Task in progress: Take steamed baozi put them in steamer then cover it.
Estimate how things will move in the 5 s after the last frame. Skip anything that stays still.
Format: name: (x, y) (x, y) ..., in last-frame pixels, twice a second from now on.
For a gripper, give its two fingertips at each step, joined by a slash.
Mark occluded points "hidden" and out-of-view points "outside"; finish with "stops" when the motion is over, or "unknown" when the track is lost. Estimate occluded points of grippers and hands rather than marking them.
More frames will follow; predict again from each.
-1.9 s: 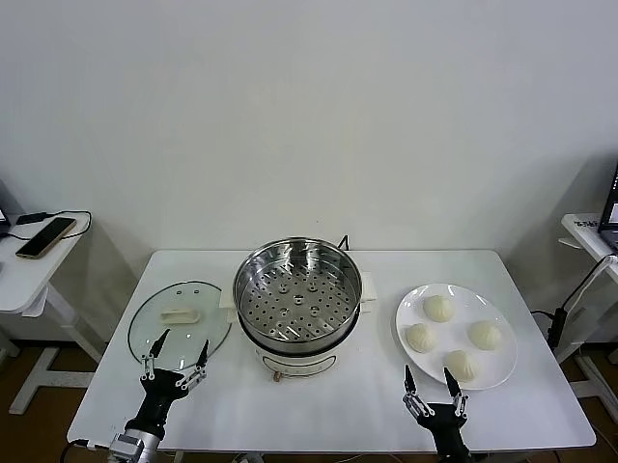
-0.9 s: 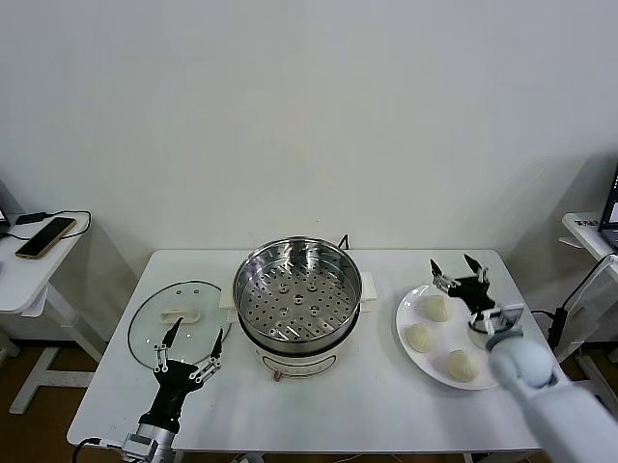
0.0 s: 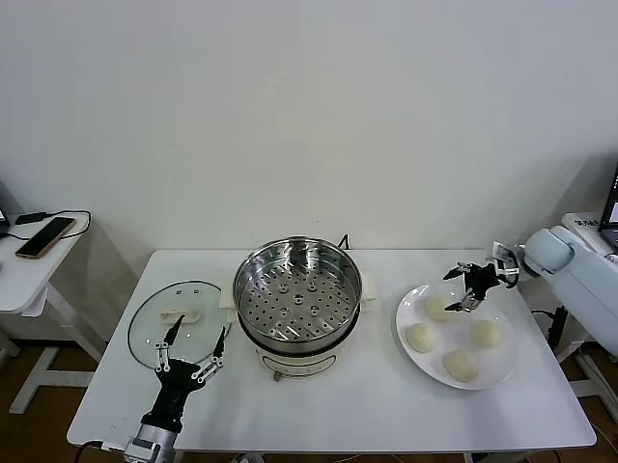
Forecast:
white baozi: (438, 308) (438, 308) (437, 299) (436, 290) (436, 281) (373, 250) (324, 252) (303, 266) (298, 270) stops
robot's left gripper: (181, 315)/(224, 327) (177, 316)/(220, 327) (174, 314)/(218, 325) (170, 313)/(214, 324) (172, 309)/(216, 320) (173, 309)/(217, 320) stops
robot's right gripper: (450, 283)/(453, 314) (446, 287)/(453, 317) (438, 291)/(448, 320) (438, 295)/(447, 317) (420, 257)/(434, 279) (351, 229)/(374, 243) (305, 253)/(330, 259) (290, 264)/(315, 268) (284, 264)/(318, 271) (321, 228)/(350, 252) (403, 260)/(419, 291)

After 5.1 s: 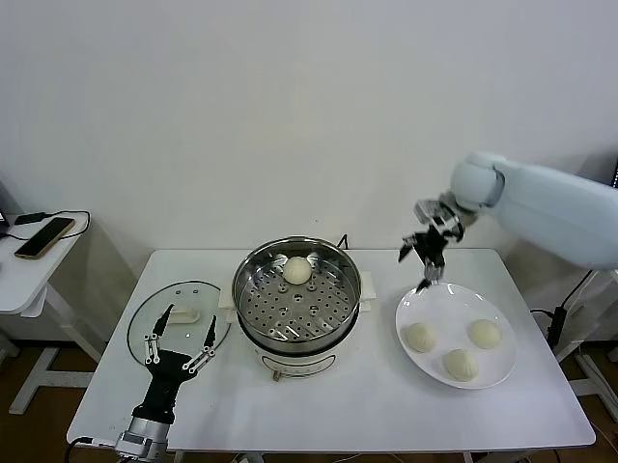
white baozi: (421, 337) (421, 337) (421, 337) (415, 316) (405, 283) (359, 270) (301, 283) (273, 295) (268, 299) stops
robot's right gripper: (411, 273)/(426, 304) (424, 312)/(435, 344) (419, 322)/(428, 352) (423, 321)/(430, 346) (412, 269)/(422, 294) (348, 258)/(359, 283) (291, 274)/(301, 298) (268, 284)/(277, 307) (269, 279)/(282, 310) (349, 258)/(367, 289) (445, 284)/(463, 317)

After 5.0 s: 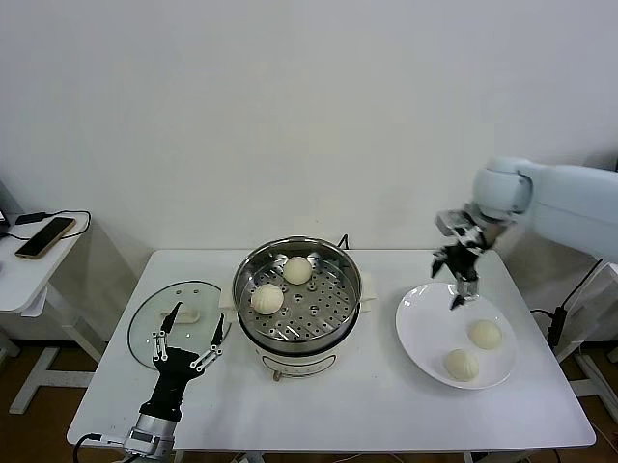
white baozi: (462, 365) (462, 365) (462, 365) (459, 356) (435, 311) (373, 270) (328, 300) (309, 323) (304, 328) stops
robot's left gripper: (178, 302)/(222, 315) (174, 304)/(219, 315) (171, 306)/(216, 317) (170, 305)/(214, 316) (170, 302)/(215, 313) (169, 300)/(214, 311) (167, 299)/(212, 310) (165, 299)/(211, 310) (166, 299)/(212, 309) (171, 299)/(216, 310) (171, 300)/(217, 310)
robot's right gripper: (445, 284)/(463, 317) (457, 332)/(475, 365) (455, 346)/(473, 379) (456, 349)/(470, 374) (426, 286)/(443, 307) (355, 266)/(381, 279) (311, 306)/(339, 308) (298, 331)/(326, 327) (290, 317)/(329, 311) (350, 244)/(386, 260) (457, 258)/(477, 288)

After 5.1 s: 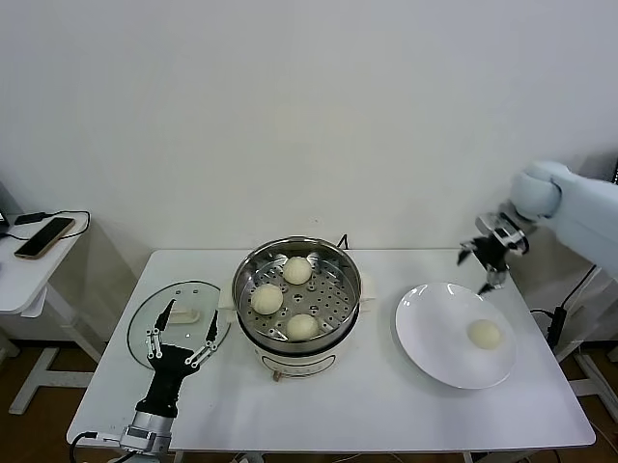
white baozi: (485, 335) (485, 335) (485, 335) (485, 333) (470, 293) (405, 254) (348, 264) (331, 284) (335, 289) (333, 295) (333, 295)
robot's right gripper: (469, 269)/(487, 300) (487, 302)/(500, 334) (486, 315)/(497, 347) (485, 320)/(493, 344) (472, 284)/(482, 307) (399, 242)/(410, 265) (346, 254)/(357, 276) (330, 273)/(342, 294) (332, 278)/(344, 299) (329, 273)/(346, 302) (308, 229)/(319, 264)

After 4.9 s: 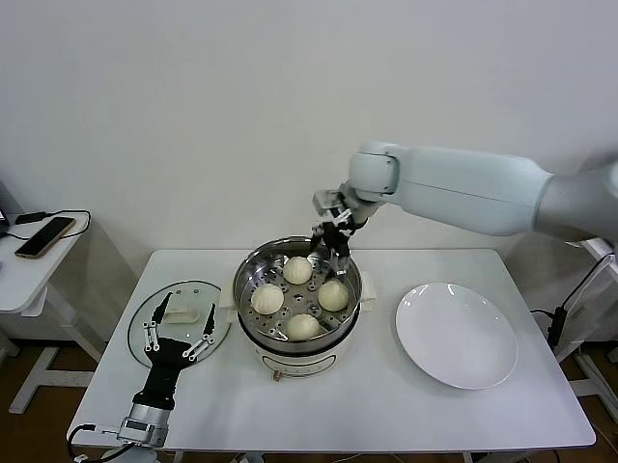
glass lid with cream handle: (180, 325) (180, 325) (180, 325) (180, 325) (180, 325) (180, 325) (180, 325) (180, 325) (173, 317) (159, 284) (204, 264)
robot's left gripper: (168, 293)/(214, 304) (170, 276)/(214, 291) (175, 271)/(209, 291) (169, 291)/(181, 314) (169, 299)/(174, 321) (172, 291)/(177, 312) (175, 282)/(181, 304) (175, 287)/(178, 299) (172, 291)/(173, 294) (145, 259)/(147, 262) (189, 216)/(192, 219)
robot's right gripper: (314, 245)/(328, 278) (332, 143)/(313, 179) (453, 162)/(411, 172) (490, 257)/(449, 254) (495, 287)/(454, 282) (496, 300)/(455, 294) (498, 305)/(457, 298) stops

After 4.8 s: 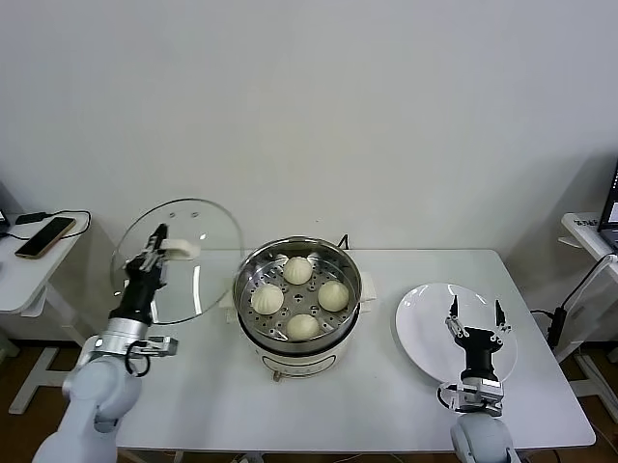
glass lid with cream handle: (177, 261) (245, 269) (290, 276) (296, 283) (296, 285) stops
robot's left gripper: (157, 226)/(160, 229) (244, 220)/(247, 224) (285, 231)/(286, 236) (291, 240)/(291, 244) (292, 242)/(293, 246) (293, 244)/(293, 248) (294, 245)/(294, 249) (294, 245)/(294, 251) (293, 235)/(294, 259) (284, 239)/(290, 269) (264, 233)/(278, 265)

